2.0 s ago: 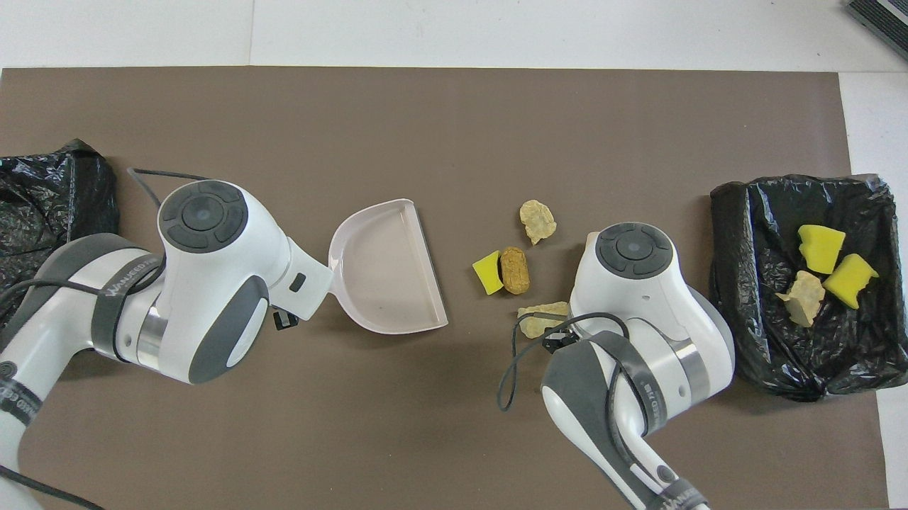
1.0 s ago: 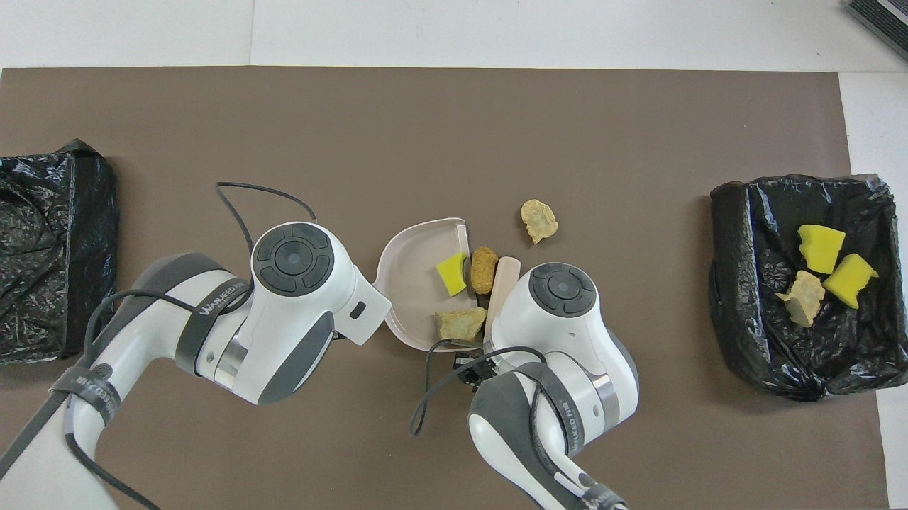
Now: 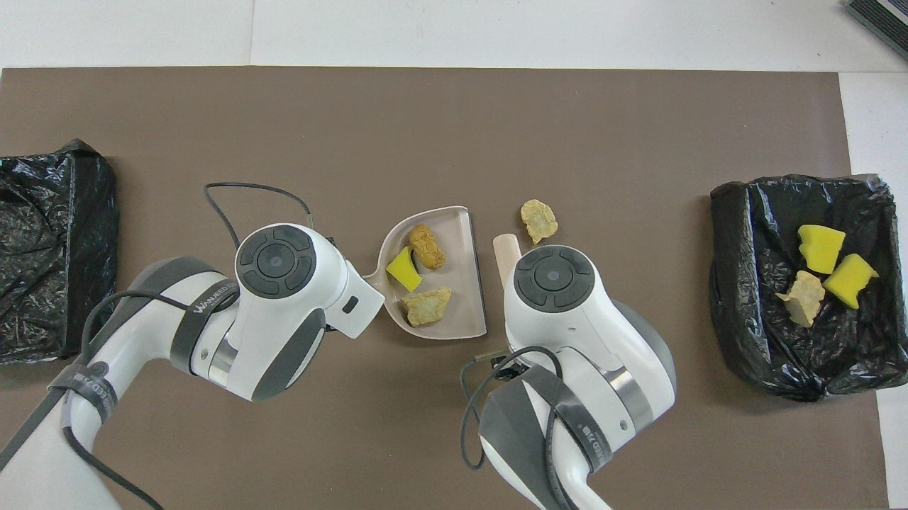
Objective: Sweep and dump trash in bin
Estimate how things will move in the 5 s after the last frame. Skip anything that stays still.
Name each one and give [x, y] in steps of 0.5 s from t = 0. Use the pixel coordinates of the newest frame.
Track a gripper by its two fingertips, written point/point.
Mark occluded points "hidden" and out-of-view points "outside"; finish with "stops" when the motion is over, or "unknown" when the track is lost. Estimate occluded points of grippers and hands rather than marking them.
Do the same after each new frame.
beige dustpan: [421, 275] [416, 270] [414, 273] [416, 275] [411, 269] [377, 251] [293, 224] [174, 227] [45, 255] [6, 253] hidden
beige hand brush: [521, 327] [590, 269] [559, 281] [499, 317] [497, 334] [519, 354] [496, 389] [481, 400] [473, 404] stops
yellow sponge piece: [403, 268] [397, 266] [394, 272] [398, 279] [395, 278] [358, 260] [274, 234] [154, 236] [27, 261] hidden hidden
brown nugget: [426, 246] [418, 243] [414, 248] [411, 251] [401, 244] [366, 225] [284, 196] [164, 196] [33, 220] hidden [6, 222]
rounded pale bread piece: [538, 221] [538, 221] [504, 242] [456, 270] [429, 271] [398, 253] [317, 227] [195, 228] [62, 255] [7, 257] [39, 260]
flat tan food scrap: [426, 306] [421, 302] [419, 306] [420, 309] [416, 303] [383, 286] [300, 262] [178, 264] [47, 290] hidden [4, 293]
robot's left gripper: [338, 291]/[335, 274] [334, 292]/[330, 275] [330, 304]/[325, 288] [334, 305]/[329, 288] [335, 300]/[331, 283] [298, 282]/[294, 264] [193, 250]/[191, 230] [48, 247]/[47, 227] outside outside outside
robot's right gripper: [545, 372]/[530, 376] [639, 288]/[625, 295] [598, 304]/[586, 311] [503, 369]/[489, 374] [509, 377]/[494, 380] [555, 422]/[537, 425] [509, 456]/[493, 457] [493, 461]/[477, 462] [481, 453]/[466, 454] [486, 447]/[458, 449] [512, 383]/[456, 386]

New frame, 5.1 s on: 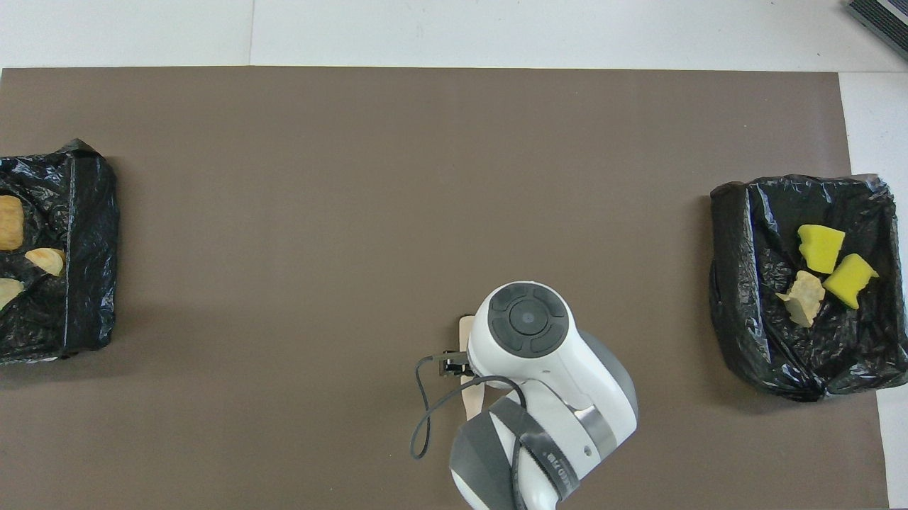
beige dustpan: hidden hidden hidden [36, 218] [143, 196] [249, 180] [368, 181] [464, 209] [478, 220] stops
brown nugget: [6, 222] [27, 220] [48, 217] [48, 217] [48, 217] [48, 217] [48, 217] [48, 217] [48, 217] [48, 217] hidden
robot's left gripper: outside outside outside outside [36, 225]/[29, 204] [171, 243]/[153, 231] [350, 251]/[331, 247] [470, 279]/[453, 278] [490, 264]/[457, 268] [409, 214]/[352, 222] [269, 186]/[208, 180]
robot's right gripper: [520, 364]/[464, 366] [558, 298]/[498, 298] [673, 228]/[606, 225] [870, 243]/[786, 241] outside/[834, 268] outside/[826, 268] outside/[826, 269] [901, 282]/[820, 276] [901, 286]/[820, 280] stops

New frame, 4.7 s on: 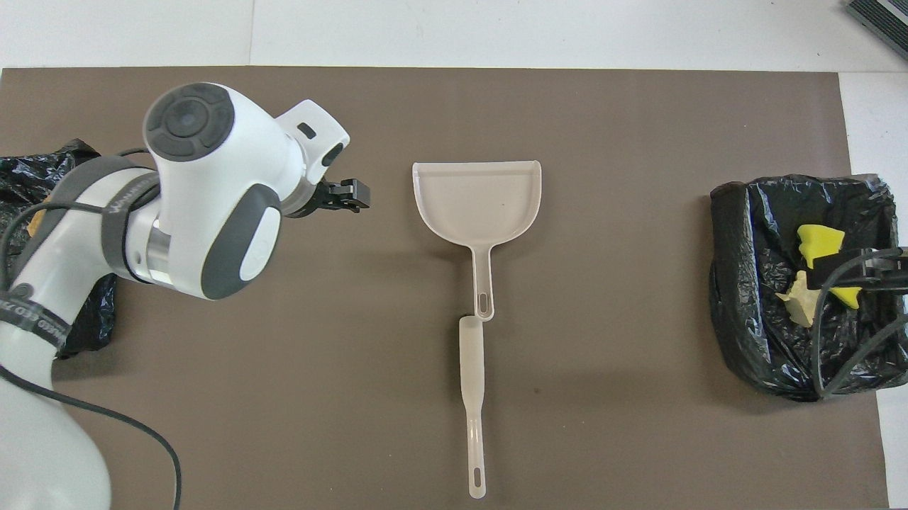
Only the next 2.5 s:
robot's left gripper: [356, 201]/[298, 203] [213, 186]/[150, 175] [114, 208]/[43, 193] [114, 208]/[36, 197] [104, 234]/[24, 221] [104, 251]/[22, 237]

